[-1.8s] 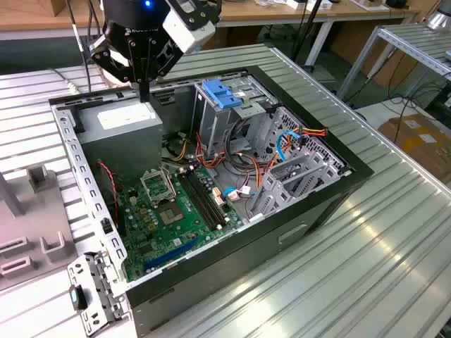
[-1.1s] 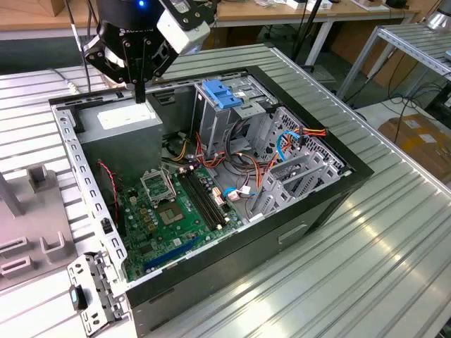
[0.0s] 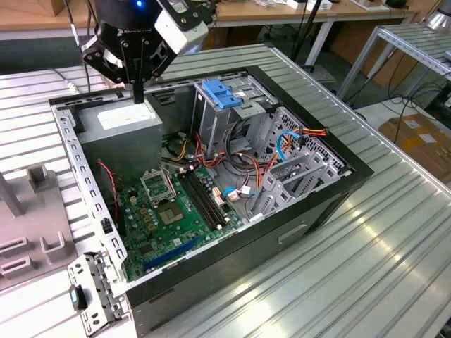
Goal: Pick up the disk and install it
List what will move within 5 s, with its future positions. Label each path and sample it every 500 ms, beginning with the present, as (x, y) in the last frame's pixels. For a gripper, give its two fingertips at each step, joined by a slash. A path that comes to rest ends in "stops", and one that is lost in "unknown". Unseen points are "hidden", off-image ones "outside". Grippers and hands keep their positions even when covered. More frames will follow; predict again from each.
gripper: (137, 102)/(137, 102) (136, 102)/(136, 102) (136, 102)/(135, 102) (134, 102)/(133, 103) (131, 103)/(131, 103) (129, 103)/(128, 104) (126, 104)/(125, 104) (122, 105)/(122, 105) (116, 106)/(116, 106) (113, 107)/(112, 107) (110, 108)/(109, 108)

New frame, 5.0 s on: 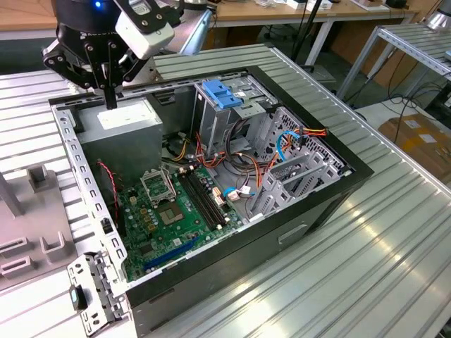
gripper: (110, 108)/(109, 108) (105, 109)/(105, 109) (100, 110)/(99, 110) (94, 111)/(93, 111) (89, 112)/(88, 112) (83, 113)/(82, 113) (78, 114)/(77, 114) (72, 116)/(71, 116) (65, 117)/(64, 117) (57, 119)/(56, 119) (50, 120)/(49, 121)

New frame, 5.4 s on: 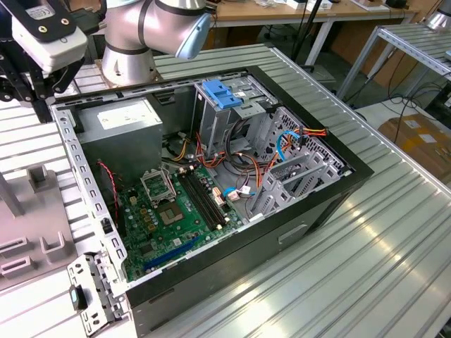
gripper: (46, 121)/(45, 121) (41, 122)/(40, 123) (36, 124)/(35, 124) (30, 125)/(30, 125) (25, 126)/(24, 126) (20, 127)/(19, 127) (14, 128)/(13, 128) (8, 129)/(8, 130) (3, 131)/(2, 131) outside outside

